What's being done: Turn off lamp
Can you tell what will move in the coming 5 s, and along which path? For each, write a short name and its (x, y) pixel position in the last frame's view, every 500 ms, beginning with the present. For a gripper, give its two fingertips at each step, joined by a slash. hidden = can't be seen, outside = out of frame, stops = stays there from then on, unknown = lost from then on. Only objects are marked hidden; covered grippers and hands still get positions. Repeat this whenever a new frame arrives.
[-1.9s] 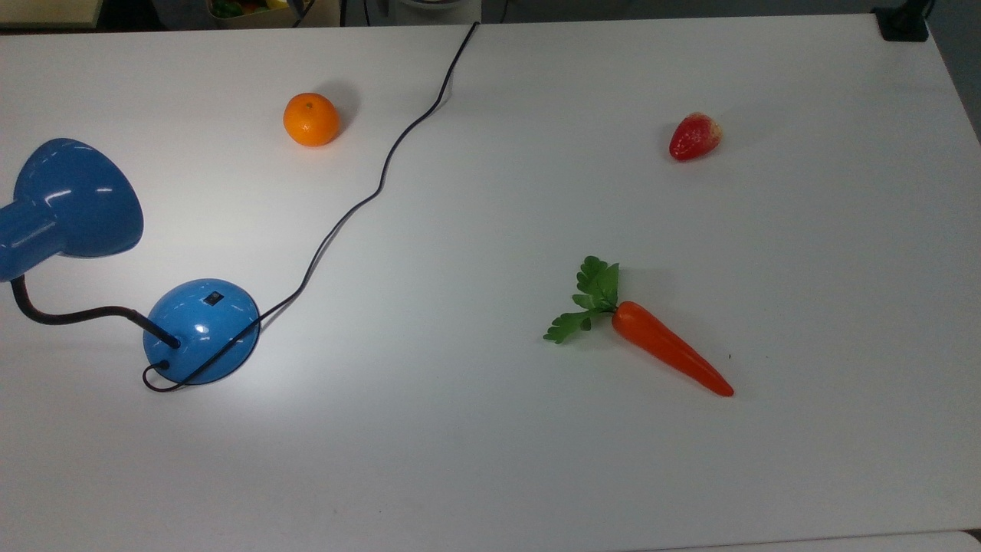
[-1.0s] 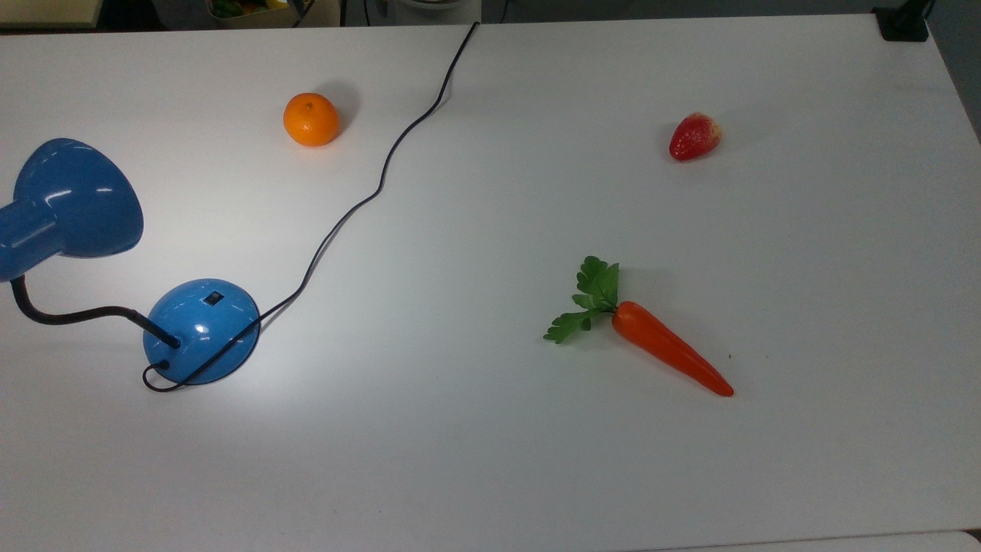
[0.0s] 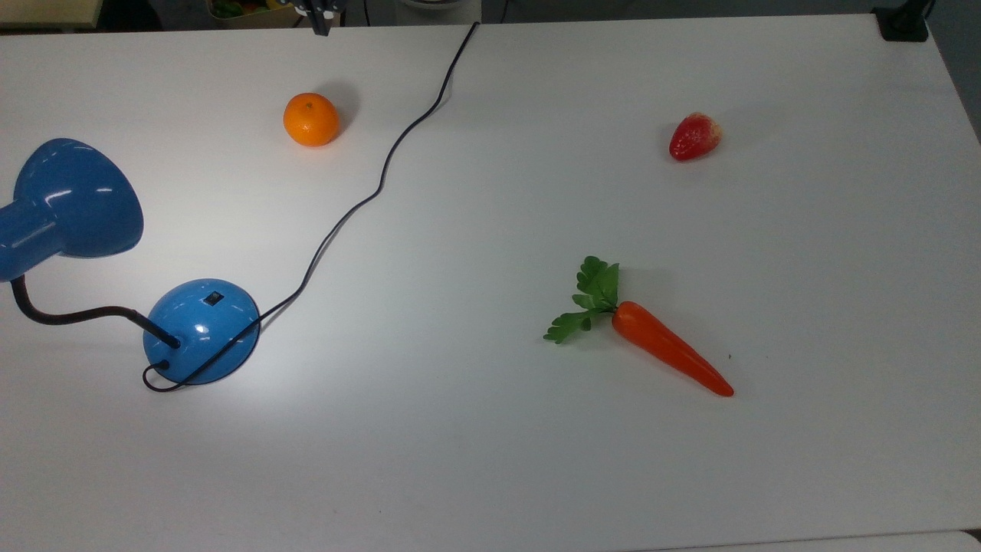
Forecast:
gripper: (318, 30)/(321, 30) (293, 74)/(293, 74) (270, 112)/(271, 112) (255, 148)/(255, 148) (247, 188)/(248, 188) (248, 220)/(248, 221) (202, 254)/(203, 254) (189, 273)/(189, 274) (201, 286)/(202, 287) (212, 292)/(212, 292) (206, 295)/(206, 295)

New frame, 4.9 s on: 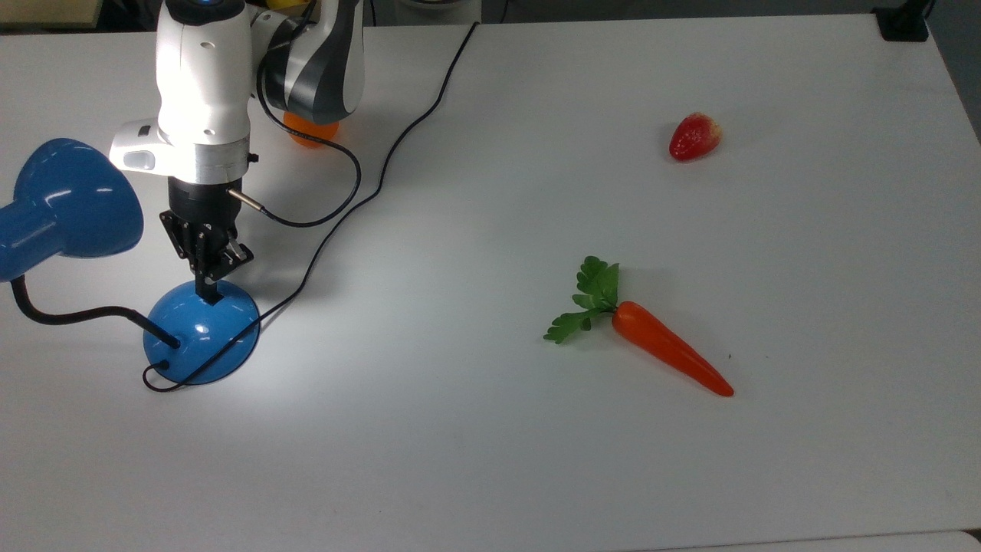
gripper: (207, 295)/(207, 295) (208, 299)/(208, 299) (207, 301)/(208, 301) (208, 301)/(208, 301) (209, 301)/(209, 301) (209, 301)/(210, 301) (213, 297)/(214, 298) (223, 289)/(223, 289) (224, 263)/(225, 264) (239, 165)/(265, 177) (256, 108)/(325, 128)

